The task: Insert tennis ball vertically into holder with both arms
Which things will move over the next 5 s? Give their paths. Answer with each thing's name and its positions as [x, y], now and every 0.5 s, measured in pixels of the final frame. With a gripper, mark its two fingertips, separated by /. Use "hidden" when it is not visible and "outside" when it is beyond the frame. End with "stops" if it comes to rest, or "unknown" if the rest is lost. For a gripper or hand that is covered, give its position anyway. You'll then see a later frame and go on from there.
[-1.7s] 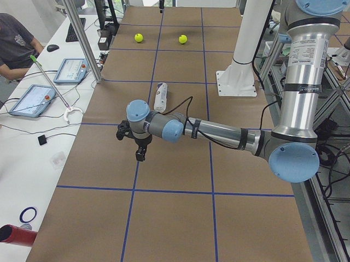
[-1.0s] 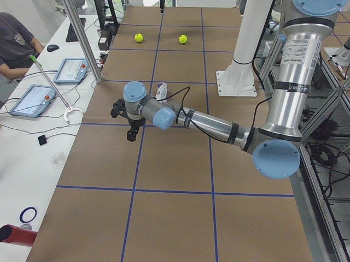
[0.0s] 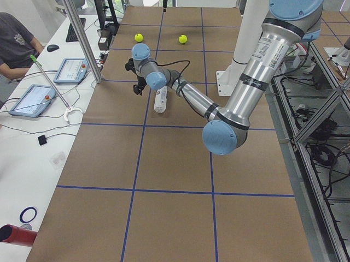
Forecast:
clear tennis ball can: [161, 98] [161, 98] [161, 98] [161, 98] [161, 98] [161, 98] [161, 98] [161, 98] [159, 93] [157, 87] [155, 82]
robot's left gripper: [141, 94]/[153, 84] [148, 81]/[160, 75] [149, 79]/[162, 77] [151, 83]/[164, 82] [154, 83]/[167, 82] [156, 82]/[168, 84] [158, 83]/[170, 85] [157, 86]/[169, 88] [157, 86]/[168, 88] [156, 86]/[166, 88] [151, 74]/[161, 76]

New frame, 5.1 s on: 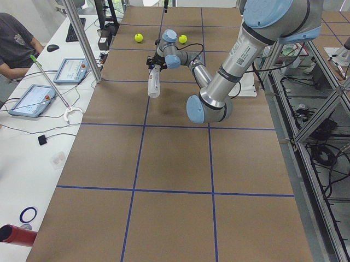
clear tennis ball can: [154, 81] [156, 73] [157, 65] [159, 60] [160, 63] [162, 65] [164, 66] stops
robot's left gripper: [150, 70]/[159, 72] [145, 49]/[155, 48] [148, 46]/[156, 42] [151, 51]/[160, 46] [154, 55]/[162, 50] [157, 57]/[165, 52] [158, 58]/[166, 53] stops
robot's right gripper: [165, 12]/[166, 8] [166, 13]/[165, 10] [166, 13]/[165, 10] [170, 14]/[169, 12] [171, 15]/[171, 13] [172, 17]/[171, 14] [174, 20]/[173, 17] [178, 31]/[176, 27] [182, 38]/[180, 33] [183, 40]/[181, 35] [184, 41]/[181, 36]

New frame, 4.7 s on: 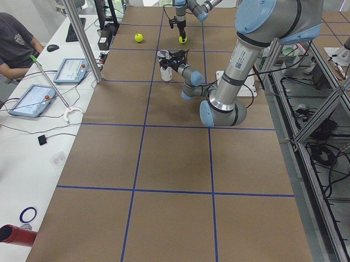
yellow tennis ball: [183, 39] [179, 39] [176, 38] [170, 36] [165, 35] [163, 39] [162, 43] [162, 46] [164, 48] [165, 49] [166, 51]
robot's right gripper: [183, 41]/[181, 35] [184, 41]/[182, 37] [180, 41]/[178, 37] [168, 38]/[168, 34] [163, 34]/[165, 32] [161, 37]/[165, 35] [159, 45]/[163, 43] [160, 49]/[163, 46] [161, 50]/[165, 47] [162, 51]/[166, 48] [163, 52]/[167, 49]

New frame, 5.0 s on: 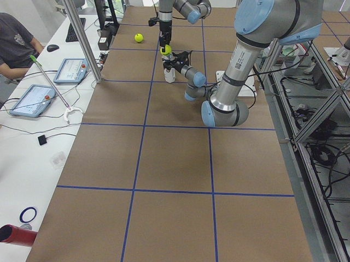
yellow tennis ball: [166, 50] [168, 59] [170, 68] [172, 77] stops
robot's right gripper: [163, 52]/[167, 49] [164, 53]/[168, 49] [164, 53]/[169, 48] [165, 50]/[170, 46] [161, 42]/[166, 38] [155, 33]/[159, 29] [147, 28]/[151, 23] [139, 29]/[142, 24] [137, 32]/[140, 26] [137, 35]/[140, 30] [138, 39]/[141, 33]

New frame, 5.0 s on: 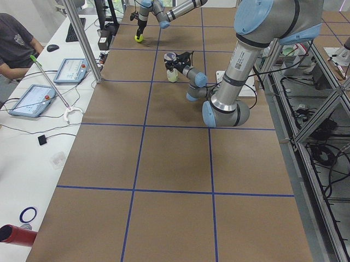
yellow tennis ball: [139, 38] [138, 37] [137, 36] [139, 36] [149, 35] [158, 36] [164, 41] [170, 46] [172, 55] [172, 64] [173, 70]
robot's right gripper: [138, 38]/[141, 33] [137, 39]/[140, 34] [137, 39]/[139, 35] [135, 34]/[137, 31] [144, 31]/[148, 29] [156, 37]/[161, 35] [163, 42]/[168, 41] [168, 48]/[172, 46] stops

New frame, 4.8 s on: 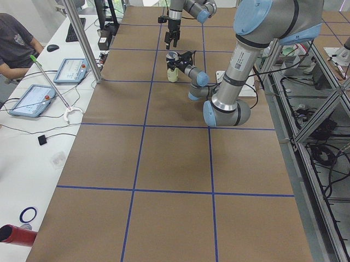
robot's left gripper: [167, 59]/[176, 54] [167, 57]/[176, 51] [169, 57]/[179, 51] [163, 64]/[172, 58] [138, 85]/[146, 77] [117, 114]/[122, 106] [110, 132]/[114, 122] [115, 154]/[119, 137] [122, 172]/[125, 154] [128, 170]/[128, 152] [125, 165]/[126, 147]
robot's right gripper: [167, 49]/[174, 47] [167, 48]/[173, 46] [163, 45]/[170, 43] [158, 41]/[163, 37] [151, 33]/[154, 28] [151, 26]/[154, 20] [154, 21]/[156, 15] [158, 15]/[160, 9] [163, 10]/[164, 5] [161, 9]/[162, 5] [160, 9]/[160, 5]

